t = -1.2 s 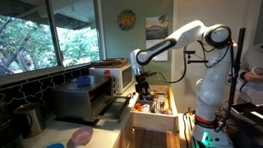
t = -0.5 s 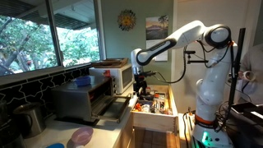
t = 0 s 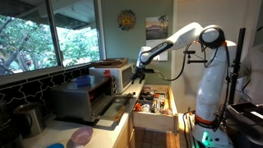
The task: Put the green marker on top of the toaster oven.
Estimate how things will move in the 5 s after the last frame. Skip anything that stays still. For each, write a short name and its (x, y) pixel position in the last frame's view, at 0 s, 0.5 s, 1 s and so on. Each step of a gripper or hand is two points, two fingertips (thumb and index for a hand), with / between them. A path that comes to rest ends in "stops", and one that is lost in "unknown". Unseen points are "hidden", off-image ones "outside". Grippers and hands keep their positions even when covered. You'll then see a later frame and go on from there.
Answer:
green marker: (125, 94) (125, 94) (125, 94) (125, 94) (125, 94) (125, 94) (125, 93) (126, 85) (127, 77) (122, 71) (112, 68)
human hand: (242, 72)/(241, 76) (240, 77)/(239, 81) (238, 82)/(237, 86) (237, 86)/(236, 90) (238, 86)/(236, 90) (237, 84)/(237, 87) (236, 75)/(238, 79) (240, 71)/(242, 76) (243, 68)/(246, 73) (245, 66)/(249, 71) (246, 68)/(251, 73)
gripper: (140, 84)/(133, 84) (141, 84)/(134, 83) (138, 89)/(130, 88) (132, 93)/(125, 91) (128, 95)/(124, 94) (129, 96)/(126, 95) (128, 96)/(126, 95) (132, 85)/(131, 85) (129, 73)/(127, 73) (125, 72)/(124, 72) (111, 68)/(109, 67)

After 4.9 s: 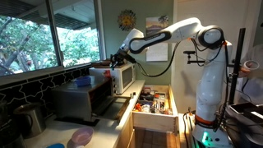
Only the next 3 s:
green marker: (113, 68) (108, 70) (104, 72) (99, 74) (98, 76) stops
human hand: (245, 67)/(250, 71) (253, 77)/(256, 82) (258, 86)/(261, 91) (252, 89)/(256, 94) (252, 90)/(257, 96) (252, 90)/(257, 97) (255, 74)/(259, 80)
gripper: (113, 68)/(111, 67) (110, 67)/(108, 66) (105, 71)/(103, 71) (100, 74)/(98, 73) (100, 75)/(98, 74) (99, 77)/(97, 77) (100, 76)/(95, 74)

